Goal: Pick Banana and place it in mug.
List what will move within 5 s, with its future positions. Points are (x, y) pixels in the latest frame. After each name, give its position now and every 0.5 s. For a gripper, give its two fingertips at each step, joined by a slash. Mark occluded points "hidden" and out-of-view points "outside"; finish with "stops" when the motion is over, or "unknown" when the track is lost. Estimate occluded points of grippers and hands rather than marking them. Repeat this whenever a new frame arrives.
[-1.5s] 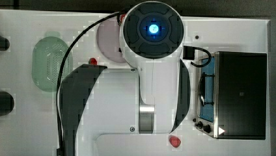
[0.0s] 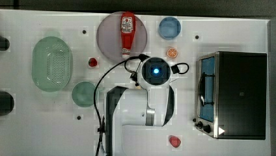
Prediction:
peeled yellow banana: (143, 88) hidden hidden hidden hidden hidden (91, 97) (82, 97) (85, 100) hidden hidden
gripper: (158, 88)/(139, 80) (157, 94)/(139, 90) (154, 96)/(137, 93) (145, 92)/(137, 91) (147, 83)/(138, 82) (146, 78)/(134, 76) (107, 87)/(94, 84) (79, 101)/(69, 97) (88, 103)/(79, 100) (91, 102)/(74, 95) (93, 94)/(73, 86)

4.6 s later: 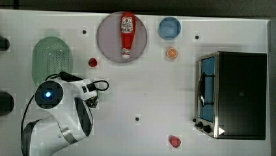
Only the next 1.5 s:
gripper: (91, 101)/(74, 94) (95, 94)/(76, 85) (134, 82)/(113, 62) (201, 101)/(183, 70)

